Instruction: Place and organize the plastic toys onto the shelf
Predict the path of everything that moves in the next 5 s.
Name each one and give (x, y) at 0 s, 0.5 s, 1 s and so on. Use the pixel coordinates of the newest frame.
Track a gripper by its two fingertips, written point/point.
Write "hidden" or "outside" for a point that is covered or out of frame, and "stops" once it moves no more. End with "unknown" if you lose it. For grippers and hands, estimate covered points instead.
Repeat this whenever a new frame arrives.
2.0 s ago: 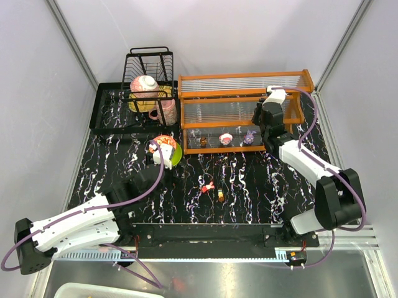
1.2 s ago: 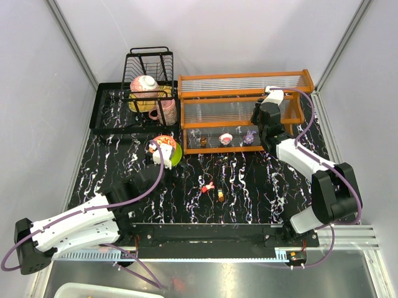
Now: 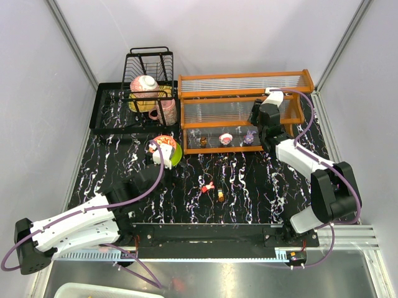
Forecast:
pink piglet toy: (208, 187) (208, 187) (208, 187) (208, 187) (208, 187) (208, 187) (208, 187) (208, 187) (208, 187) (207, 187) (199, 189)
robot's right gripper: (253, 110)/(263, 112) (253, 107)/(266, 110) (257, 104)/(271, 107) (257, 122)/(269, 124) (229, 168)/(238, 167) (216, 172)/(223, 173) (209, 182)/(215, 183) (209, 185)/(215, 186) (206, 184)/(213, 185) (207, 184)/(211, 185) (209, 184)/(209, 184)

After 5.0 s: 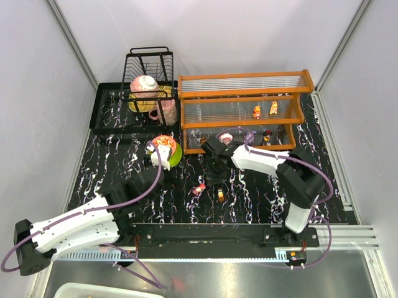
pink piglet toy: (199, 189) (191, 186) (190, 186) (190, 186) (190, 186) (190, 186) (189, 186) (188, 185) (187, 184) (185, 183) (184, 181)
robot's left gripper: (165, 167)/(186, 174) (166, 168)/(187, 173) (167, 176)/(185, 174) (179, 181)/(189, 179) (179, 185)/(186, 183) (171, 177)/(182, 174) (165, 177)/(177, 173) (164, 177)/(176, 173) (163, 177)/(175, 172) (173, 173)/(183, 171) (181, 173)/(186, 173)
robot's right gripper: (209, 184)/(209, 184) (209, 184)/(212, 184) (202, 179)/(206, 179) (202, 179)/(207, 179) (203, 179)/(207, 179) (194, 187)/(201, 184) (191, 188)/(197, 185) (191, 189)/(196, 187) (192, 190)/(196, 188) (190, 189)/(193, 187) (190, 188)/(193, 185)

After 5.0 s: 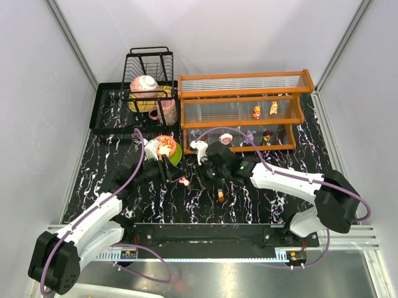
pink piglet toy: (184, 181) (184, 181) (185, 181) (185, 181) (184, 182) (180, 169) hidden hidden hidden (200, 160) (195, 167)
robot's left gripper: (181, 173)/(186, 173) (185, 173)/(186, 174) (186, 174)/(187, 174) (187, 174)/(187, 174) (184, 173)/(184, 173) (179, 161)/(179, 161) (178, 164)/(178, 164) (179, 163)/(179, 163) (180, 160)/(180, 160) (173, 162)/(185, 153) (175, 150)/(181, 154)
robot's right gripper: (190, 188)/(193, 185) (190, 187)/(193, 185) (190, 188)/(193, 185) (191, 187)/(194, 184) (191, 182)/(199, 176) (187, 179)/(196, 170) (179, 173)/(189, 164) (177, 175)/(186, 167) (180, 174)/(181, 172) (190, 175)/(192, 173) (192, 177)/(193, 175)

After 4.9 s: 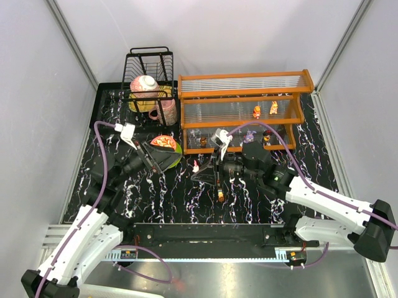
pink piglet toy: (196, 166) (192, 169) (190, 169) (187, 170) (187, 170) (187, 171) (187, 173) (188, 171) (182, 165) (176, 160) (176, 160)
robot's left gripper: (174, 149)/(181, 153) (183, 152)/(183, 161) (184, 157)/(182, 165) (186, 160)/(184, 163) (186, 162)/(184, 165) (185, 164)/(185, 165) (185, 166)/(185, 166) (186, 158)/(186, 158) (181, 154)/(181, 154) (175, 151)/(175, 151) (174, 150)/(174, 150)
robot's right gripper: (193, 176)/(194, 174) (189, 181)/(189, 178) (187, 179)/(187, 177) (184, 180)/(184, 178) (184, 180)/(184, 178) (184, 181)/(184, 178) (185, 184)/(185, 173) (188, 170)/(194, 159) (186, 157)/(196, 151) (184, 158)/(194, 154) (180, 158)/(189, 155)

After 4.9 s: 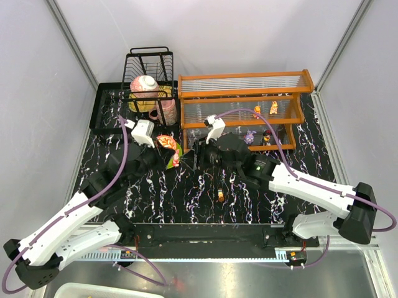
pink piglet toy: (176, 160) (178, 160) (179, 160) (180, 161) (200, 147) (229, 125) (236, 115) (236, 113) hidden hidden hidden
robot's left gripper: (174, 150)/(174, 150) (176, 151)/(176, 151) (179, 152)/(179, 152) (178, 152)/(178, 152) (162, 146)/(181, 151) (157, 147)/(177, 152) stops
robot's right gripper: (181, 158)/(190, 155) (178, 160)/(186, 157) (177, 160)/(184, 158) (177, 161)/(181, 159) (188, 157)/(192, 155) (238, 120)/(242, 119) (233, 117)/(237, 116) (233, 113)/(237, 112) (233, 113)/(237, 112) stops

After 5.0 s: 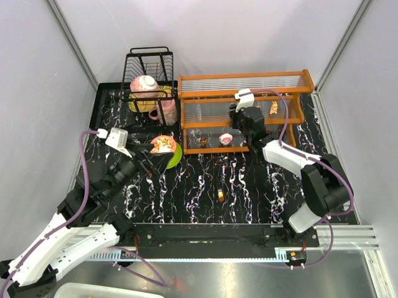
yellow and brown toy figure: (221, 195) (221, 195) (221, 195) hidden (221, 195) (221, 195) hidden hidden (220, 195) (215, 191) (208, 188)
robot's left gripper: (155, 146)/(173, 152) (155, 146)/(173, 152) (150, 146)/(169, 150) (157, 152)/(177, 154) (172, 161)/(176, 162) (172, 162)/(181, 163) (173, 163)/(185, 164) (173, 164)/(188, 166) (172, 164)/(188, 165) (177, 164)/(194, 166) (192, 170)/(206, 174)
robot's right gripper: (230, 113)/(237, 111) (227, 115)/(241, 112) (223, 125)/(238, 122) (214, 194)/(228, 192) (221, 202)/(231, 202) (222, 197)/(231, 197) (218, 197)/(227, 196) (217, 199)/(226, 198) (221, 201)/(225, 201) (215, 199)/(219, 198) (208, 194)/(211, 192)

